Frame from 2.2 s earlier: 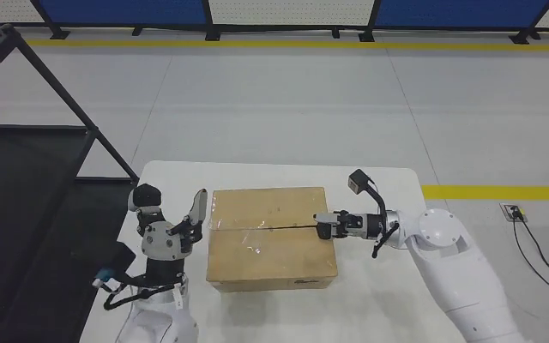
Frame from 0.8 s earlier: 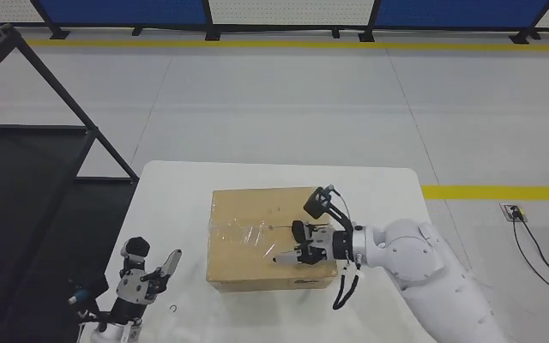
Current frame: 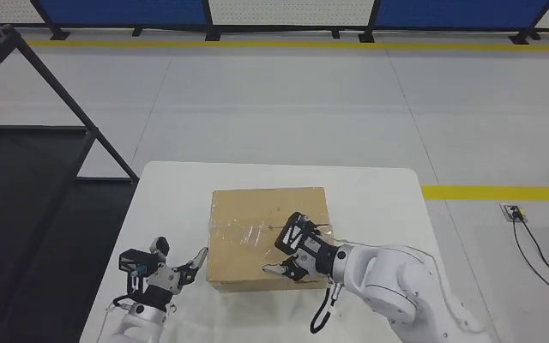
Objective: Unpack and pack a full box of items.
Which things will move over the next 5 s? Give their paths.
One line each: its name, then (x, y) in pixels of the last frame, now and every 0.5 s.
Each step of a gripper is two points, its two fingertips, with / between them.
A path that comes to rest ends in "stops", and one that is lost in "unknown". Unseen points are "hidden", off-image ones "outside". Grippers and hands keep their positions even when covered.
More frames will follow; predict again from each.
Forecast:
robot's left gripper: (158, 238)/(208, 250) (162, 238)/(212, 250) (162, 238)/(212, 250) (165, 237)/(214, 249) (165, 237)/(213, 249) (167, 237)/(215, 249) (169, 239)/(217, 251) (173, 240)/(221, 253) stops
robot's right gripper: (263, 271)/(294, 219) (263, 274)/(291, 224) (253, 250)/(281, 209) (247, 251)/(279, 205) (244, 256)/(279, 207) (250, 255)/(284, 210) (256, 258)/(282, 217) (258, 263)/(280, 236) (253, 258)/(271, 237) (255, 254)/(271, 241) (249, 254)/(266, 242)

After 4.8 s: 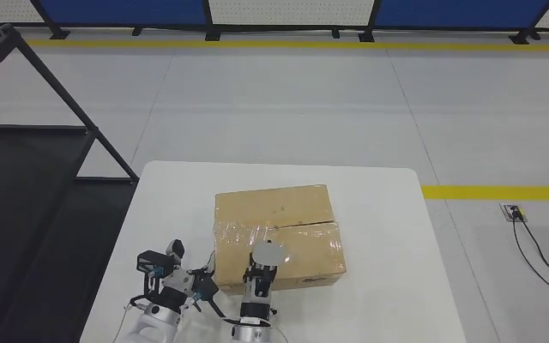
robot's left gripper: (174, 242)/(223, 255) (174, 242)/(222, 255) (175, 241)/(223, 255) (175, 241)/(223, 254) (174, 241)/(223, 254) (172, 241)/(220, 254) (156, 237)/(206, 244) (174, 226)/(225, 236) stops
robot's right gripper: (253, 254)/(270, 242) (252, 249)/(274, 238) (259, 245)/(287, 235) (266, 239)/(282, 230) (271, 230)/(271, 230) (270, 222)/(270, 222) (265, 226)/(265, 226) (266, 227)/(266, 226) (265, 223)/(265, 223) (255, 219)/(255, 218) (250, 217)/(250, 216)

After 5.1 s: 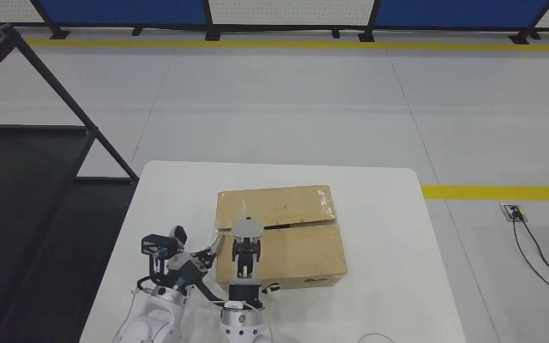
robot's left gripper: (177, 228)/(225, 237) (174, 233)/(222, 244) (173, 238)/(222, 250) (174, 240)/(221, 250) (172, 241)/(219, 251) (171, 240)/(219, 251) (167, 240)/(216, 251) (165, 235)/(212, 244) (161, 233)/(205, 236) (172, 226)/(214, 223) (185, 225)/(229, 223)
robot's right gripper: (249, 216)/(249, 216) (246, 213)/(246, 213) (245, 209)/(245, 209) (245, 205)/(245, 205) (252, 200)/(252, 200) (266, 199)/(266, 199) (277, 198)/(277, 197) (287, 202)/(287, 202) (287, 200)/(287, 199) (287, 203)/(287, 202) (289, 206)/(289, 206)

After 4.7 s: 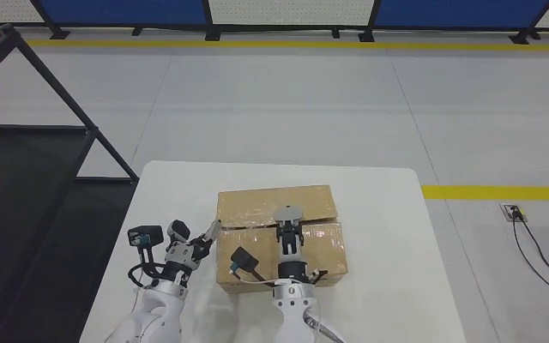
robot's left gripper: (178, 224)/(221, 222) (187, 226)/(230, 224) (189, 228)/(231, 226) (187, 230)/(230, 227) (181, 223)/(222, 220) (178, 219)/(187, 215) (205, 214)/(205, 214) (221, 215)/(221, 215) stops
robot's right gripper: (288, 205)/(288, 205) (287, 206)/(287, 206) (282, 210)/(281, 210) (274, 215)/(273, 215) (272, 216)/(271, 216) (272, 214)/(271, 214) (282, 212)/(282, 211) (278, 213)/(277, 213) (272, 212)/(272, 212) (270, 207)/(269, 207) (286, 219)/(261, 208)

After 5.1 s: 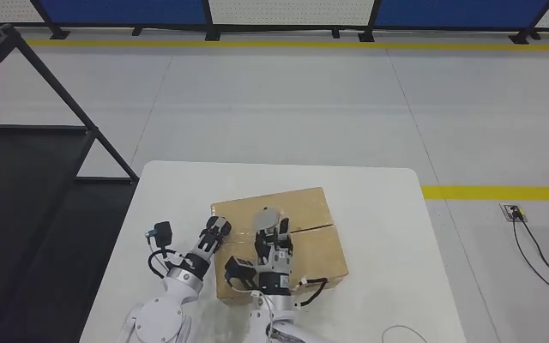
robot's right gripper: (288, 220)/(263, 208) (285, 229)/(267, 203) (284, 232)/(274, 200) (280, 229)/(264, 201) (283, 235)/(266, 208) (282, 248)/(270, 216) (287, 259)/(276, 227) (290, 260)/(281, 228) (293, 266)/(285, 236) (296, 272)/(294, 245) (306, 276)/(308, 250)

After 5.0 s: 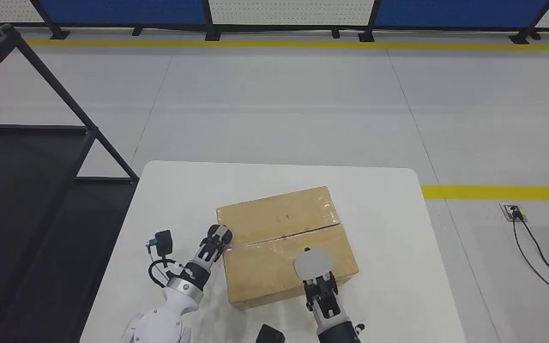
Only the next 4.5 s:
robot's left gripper: (225, 225)/(225, 225) (222, 225)/(222, 225) (218, 225)/(218, 224) (209, 229)/(209, 229) (197, 229)/(197, 229) (201, 231)/(201, 231) (206, 240)/(204, 225) (194, 243)/(188, 224) (196, 229)/(195, 228) (197, 226)/(197, 226)
robot's right gripper: (306, 276)/(308, 250) (316, 275)/(316, 249) (309, 267)/(312, 241) (288, 257)/(291, 226) (282, 235)/(283, 223) (277, 224)/(277, 222) (281, 249)/(284, 233) (238, 235)/(238, 234) (243, 239)/(243, 239) (265, 236)/(265, 235)

